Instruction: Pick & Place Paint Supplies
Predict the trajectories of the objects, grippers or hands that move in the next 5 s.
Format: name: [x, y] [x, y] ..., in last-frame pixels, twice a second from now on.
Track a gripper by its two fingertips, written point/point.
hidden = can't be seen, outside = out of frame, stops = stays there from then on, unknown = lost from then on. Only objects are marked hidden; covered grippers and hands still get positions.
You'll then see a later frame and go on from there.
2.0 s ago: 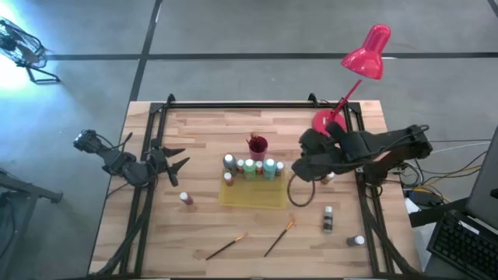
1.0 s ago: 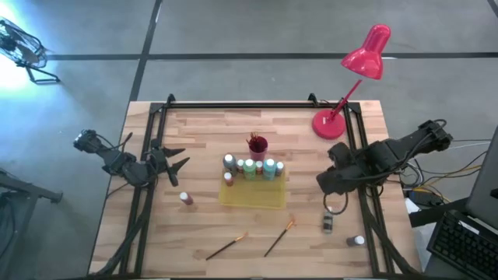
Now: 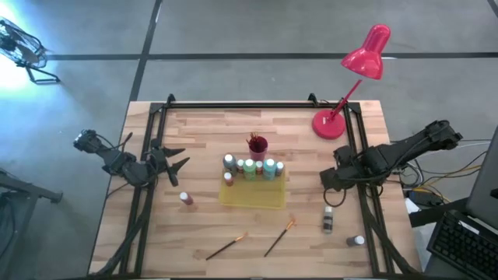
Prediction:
robot's right gripper: [331, 176]/[341, 172] [326, 177]/[336, 173] [325, 176]/[333, 173] [324, 177]/[331, 174] [326, 177]/[330, 175] [310, 169]/[314, 166] [282, 178]/[285, 174] [280, 179]/[284, 175] [279, 183]/[282, 179] stops

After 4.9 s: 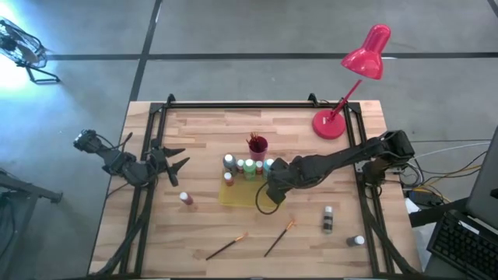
robot's right gripper: [278, 183]/[281, 179] [275, 185]/[283, 176] [274, 181]/[282, 171] [298, 179]/[308, 171] [305, 189]/[315, 182] [323, 200]/[335, 196] [322, 202]/[334, 202] [325, 203]/[337, 204] [321, 205]/[333, 206] [321, 205]/[333, 206] [323, 212]/[334, 212]

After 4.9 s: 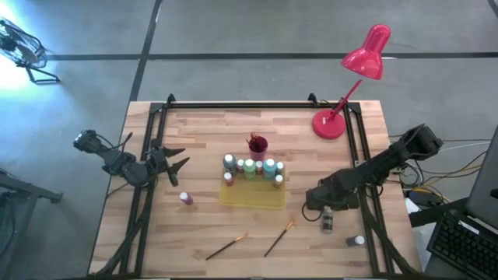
black paint bottle: [328, 220] [328, 220] [329, 220] [330, 220] [322, 199] [297, 189] [270, 182] [259, 180] stops
robot's right gripper: [322, 212]/[334, 212] [325, 211]/[333, 211] [324, 212]/[334, 211] [326, 211]/[331, 210] [314, 192]/[319, 191] [288, 162]/[292, 159] [260, 168]/[264, 163] [257, 176]/[262, 172] [257, 179]/[262, 175] [255, 177]/[260, 174] [254, 176]/[259, 173]

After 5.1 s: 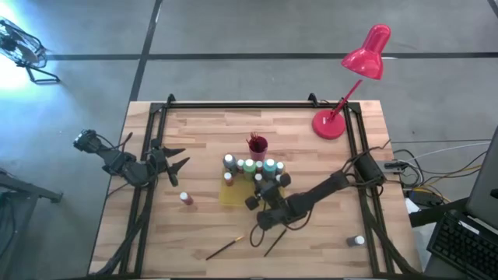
robot's right gripper: [254, 176]/[259, 173] [252, 177]/[260, 172] [246, 180]/[254, 173] [261, 165]/[269, 159] [291, 155]/[299, 149] [283, 186]/[285, 176] [284, 201]/[285, 195] [303, 212]/[304, 204] [299, 220]/[299, 208] [295, 227]/[294, 217] [295, 227]/[293, 220]

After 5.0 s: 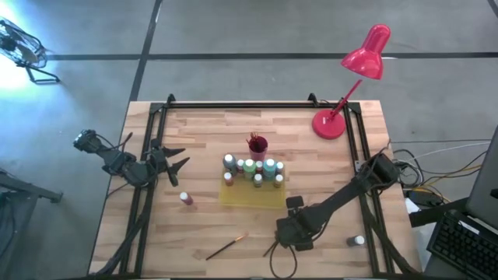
black-handled paintbrush: [279, 238] [274, 240] [270, 243] [259, 215] [256, 161] [258, 137] [261, 138] [260, 140] hidden hidden hidden
robot's right gripper: [295, 227]/[293, 220] [294, 226]/[293, 222] [292, 228]/[292, 228] [283, 205]/[283, 205] [272, 139]/[272, 139] [278, 112]/[278, 112] [276, 115]/[276, 115] [274, 119]/[274, 119] [268, 120]/[268, 120] [270, 126]/[270, 126] [269, 126]/[269, 126]

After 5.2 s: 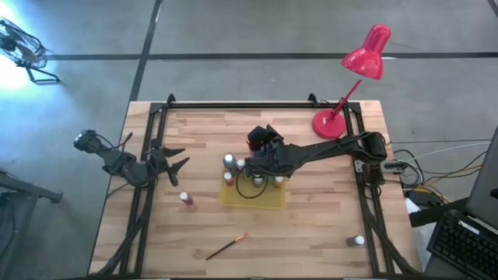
robot's right gripper: [269, 127]/[269, 127] [267, 127]/[265, 125] [259, 123]/[257, 119] [274, 117]/[275, 113] [282, 165]/[284, 159] [304, 221]/[307, 214] [342, 247]/[349, 243] [355, 242]/[364, 238] stops

